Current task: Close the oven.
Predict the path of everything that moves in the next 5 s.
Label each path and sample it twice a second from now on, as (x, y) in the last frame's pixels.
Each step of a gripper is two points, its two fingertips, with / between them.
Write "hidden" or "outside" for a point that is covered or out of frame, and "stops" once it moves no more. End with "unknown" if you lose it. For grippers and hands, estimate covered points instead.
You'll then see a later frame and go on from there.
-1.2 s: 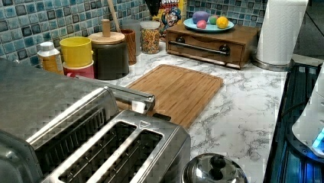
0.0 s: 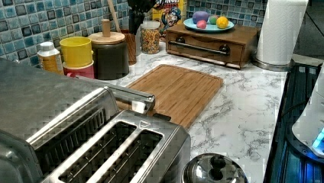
toaster oven door with metal handle: (110, 98) (110, 98) (110, 98) (110, 98) (110, 98) (110, 98) (110, 98) (110, 97) (110, 96) (108, 93) (99, 87)
black robot gripper: (134, 35)/(131, 32) (137, 53)/(134, 50) (129, 73)/(126, 71) (129, 89)/(126, 87) (130, 93)/(127, 91) (125, 96)/(122, 94) (123, 96)/(120, 94) (124, 95)/(121, 93) (124, 93)/(121, 91) (121, 89)/(118, 87) (111, 84)/(108, 82)

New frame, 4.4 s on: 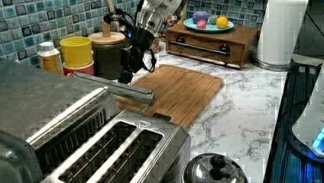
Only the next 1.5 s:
toaster oven door with metal handle: (109, 94) (101, 88) (92, 82) (84, 76)
black robot gripper: (123, 90)/(120, 88) (113, 85)/(110, 83) (104, 79)/(100, 78) (94, 74)/(90, 72)

